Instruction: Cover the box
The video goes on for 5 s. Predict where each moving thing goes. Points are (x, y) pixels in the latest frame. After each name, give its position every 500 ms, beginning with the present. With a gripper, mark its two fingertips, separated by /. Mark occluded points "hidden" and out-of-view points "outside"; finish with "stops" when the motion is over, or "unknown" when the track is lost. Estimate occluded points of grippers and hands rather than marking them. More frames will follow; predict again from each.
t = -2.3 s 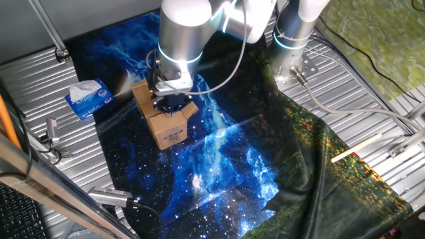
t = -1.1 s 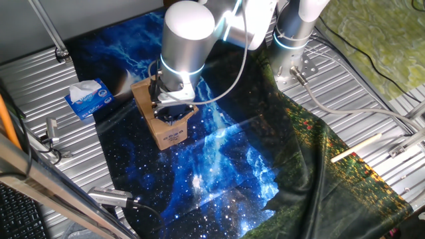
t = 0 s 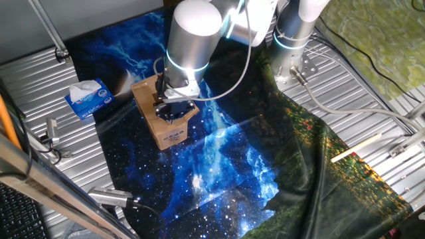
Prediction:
gripper: (171, 123)/(171, 123) (170, 123)/(170, 123) (170, 123)/(170, 123) (170, 123)/(170, 123) (170, 117)/(170, 117) (169, 116)/(169, 116) (171, 110)/(171, 110) (179, 102)/(179, 102) (186, 93)/(186, 93) (191, 91)/(191, 91) (191, 93)/(191, 93)

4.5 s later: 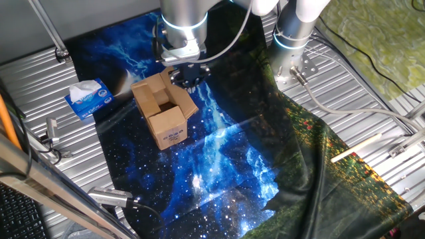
gripper: (191, 91)/(191, 91) (191, 93)/(191, 93) (189, 94)/(189, 94) (184, 96)/(184, 96) (181, 96)/(181, 96) (177, 98)/(177, 98) (175, 99)/(175, 99) (172, 100)/(172, 100) (170, 103)/(170, 103) (167, 106)/(167, 106) (166, 108)/(166, 108)

